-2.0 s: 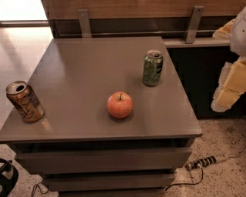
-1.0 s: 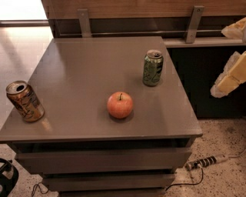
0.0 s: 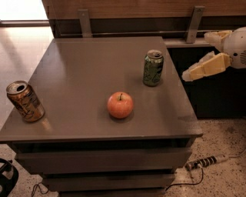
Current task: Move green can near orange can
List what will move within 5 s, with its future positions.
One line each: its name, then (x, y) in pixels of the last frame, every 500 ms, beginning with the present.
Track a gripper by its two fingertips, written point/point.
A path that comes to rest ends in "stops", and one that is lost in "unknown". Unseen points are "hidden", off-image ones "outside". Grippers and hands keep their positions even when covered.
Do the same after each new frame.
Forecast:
robot gripper: (184, 77)/(206, 36) (169, 75)/(192, 40) (162, 75)/(187, 44) (160, 76)/(184, 47) (155, 75)/(178, 48) (150, 75)/(171, 49) (145, 76)/(165, 50) (142, 72)/(156, 53) (142, 67)/(151, 57) stops

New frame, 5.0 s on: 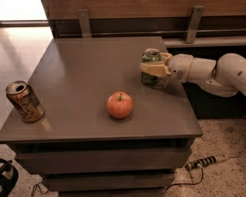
green can: (151, 67) (143, 62) (129, 56) (108, 60) (94, 65) (84, 71) (76, 75) (69, 79) (63, 83) (58, 84) (58, 83)
robot gripper: (141, 66)/(150, 57) (132, 61)/(141, 51) (117, 57)/(126, 45) (96, 62)/(104, 49) (81, 67)/(90, 54) (71, 73)/(80, 59) (63, 78)/(71, 63) (56, 82)/(65, 67) (48, 87)/(58, 72) (44, 88)/(53, 73) (44, 87)/(53, 72)

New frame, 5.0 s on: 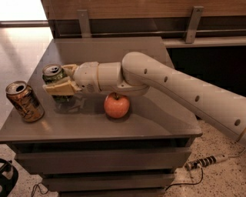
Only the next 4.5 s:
green can: (58, 83) (62, 83) (65, 85) (66, 85) (64, 83) (62, 83) (60, 83) (65, 90) stops
robot gripper: (44, 87)/(53, 72) (48, 86)/(57, 71) (52, 88)/(60, 73) (55, 96)/(63, 82) (53, 94)/(61, 80) (52, 95)/(60, 79) (49, 97)/(59, 78) (55, 108)/(73, 66) (69, 97)/(90, 56) (77, 90)/(101, 49)

